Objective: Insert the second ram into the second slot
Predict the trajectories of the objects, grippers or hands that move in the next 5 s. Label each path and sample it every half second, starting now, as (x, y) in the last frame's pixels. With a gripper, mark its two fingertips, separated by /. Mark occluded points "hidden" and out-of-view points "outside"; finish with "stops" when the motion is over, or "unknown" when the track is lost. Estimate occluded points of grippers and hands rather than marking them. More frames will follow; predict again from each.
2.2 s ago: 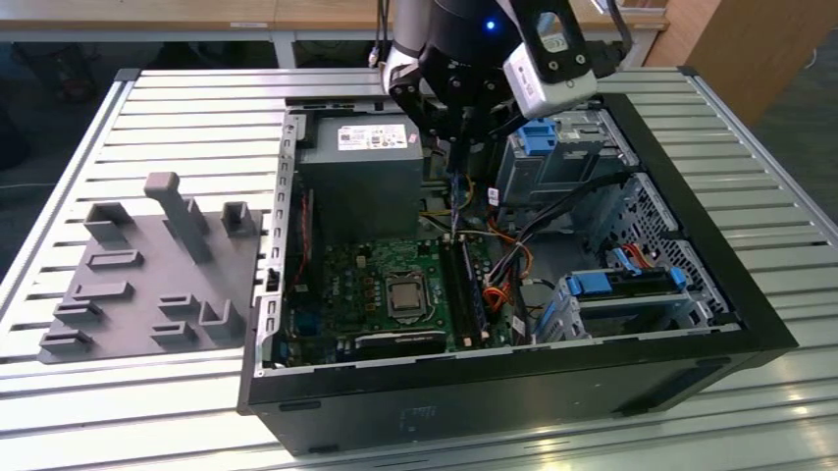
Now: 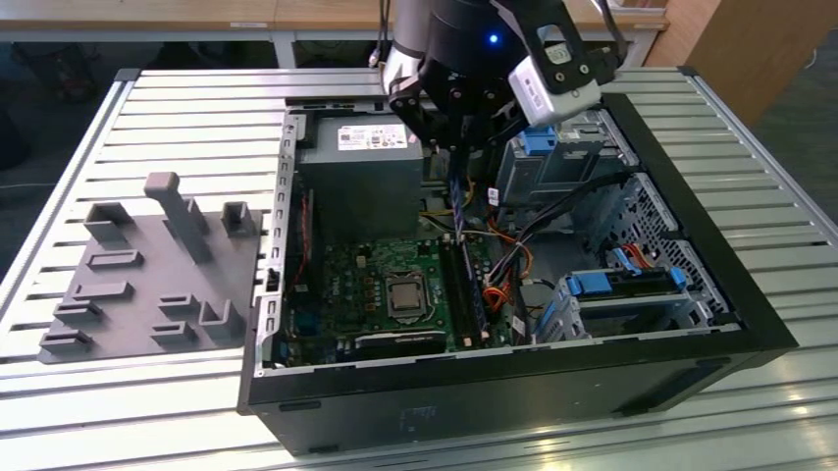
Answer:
blue RAM stick: (456, 190) (456, 191) (455, 192) (454, 194) (454, 196) (454, 199) (454, 201) (454, 203) stops
gripper: (459, 174)/(456, 174) (459, 175)/(456, 175) (459, 176)/(455, 176) (459, 177)/(455, 177) (458, 179)/(455, 179) (458, 181)/(454, 181) (458, 183)/(454, 183) (457, 185)/(454, 185) stops

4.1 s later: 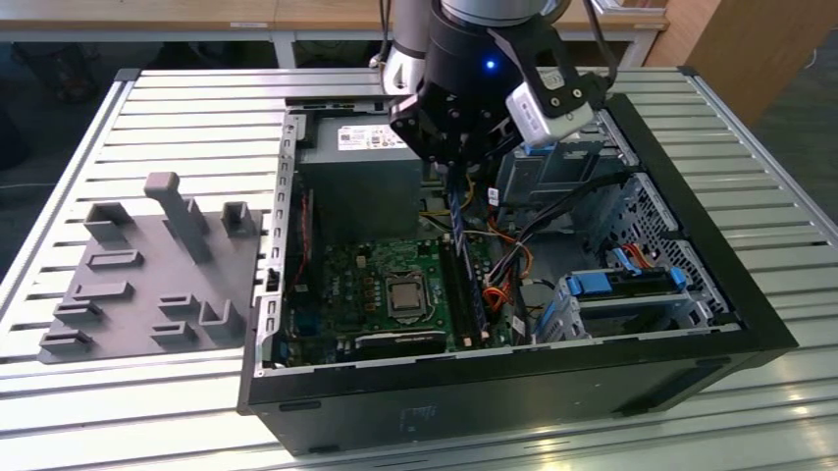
blue RAM stick: (454, 205) (454, 208) (453, 210) (453, 212) (453, 214) (453, 216) (453, 217) stops

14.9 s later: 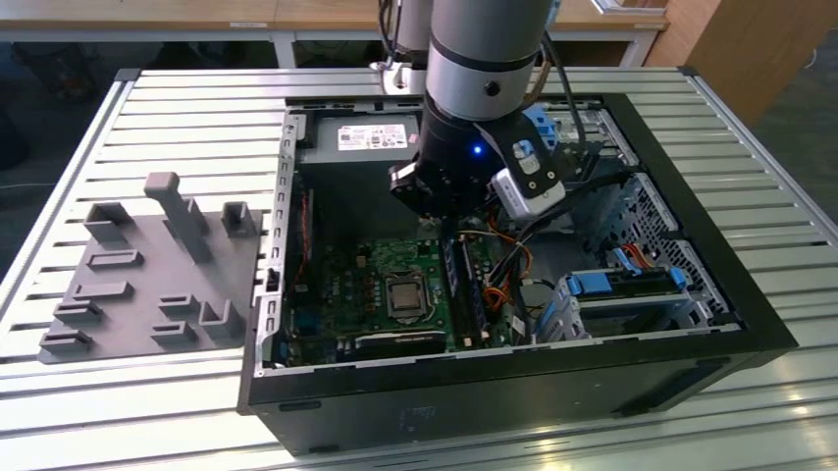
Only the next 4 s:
gripper: (450, 234)/(447, 234) (451, 241)/(448, 242) (452, 245)/(449, 245) stops

